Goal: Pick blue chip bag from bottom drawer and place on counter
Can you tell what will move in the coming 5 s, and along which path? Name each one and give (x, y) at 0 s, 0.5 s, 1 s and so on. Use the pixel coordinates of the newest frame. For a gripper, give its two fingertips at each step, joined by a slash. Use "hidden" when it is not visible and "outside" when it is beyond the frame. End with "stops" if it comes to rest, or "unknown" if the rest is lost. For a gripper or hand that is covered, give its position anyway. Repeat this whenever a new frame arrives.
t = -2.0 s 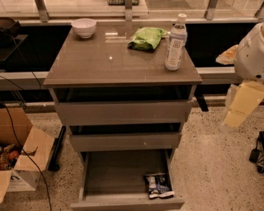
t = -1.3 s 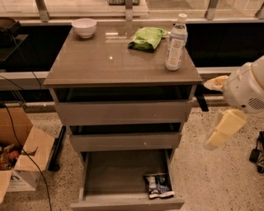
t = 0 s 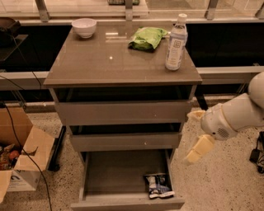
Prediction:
robot gripper: (188, 115)/(186, 163) (173, 129)/(169, 174) (166, 141)/(159, 183) (161, 153)/(154, 190) (159, 158)/(150, 193) (157, 160)/(147, 193) (156, 164)/(145, 194) (157, 168)/(146, 194) (158, 171)/(146, 194) (160, 174)/(147, 194) (160, 177)/(146, 195)

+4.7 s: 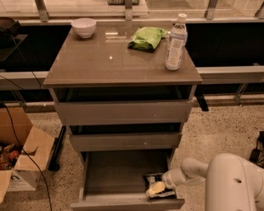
blue chip bag: (159, 186) (158, 186) (156, 186) (154, 188) (153, 185) (157, 175) (164, 159) (161, 117) (157, 76) (156, 75) (145, 69)
robot gripper: (160, 176)/(147, 194) (160, 178)/(146, 195) (157, 181)/(146, 194) (154, 184)/(147, 192) (154, 180)/(151, 185) (161, 170)/(158, 175) (172, 153)/(168, 162) (169, 111)/(166, 123) (166, 70)/(164, 84) (165, 68)/(163, 83) (154, 62)/(153, 78)

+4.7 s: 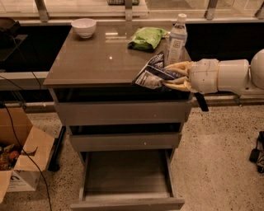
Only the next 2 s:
blue chip bag: (156, 74) (140, 66) (121, 58) (107, 52) (97, 47)
robot gripper: (165, 68)/(163, 83) (148, 60)/(148, 75) (128, 51)/(130, 66) (112, 44)/(115, 58) (101, 37)/(104, 52)

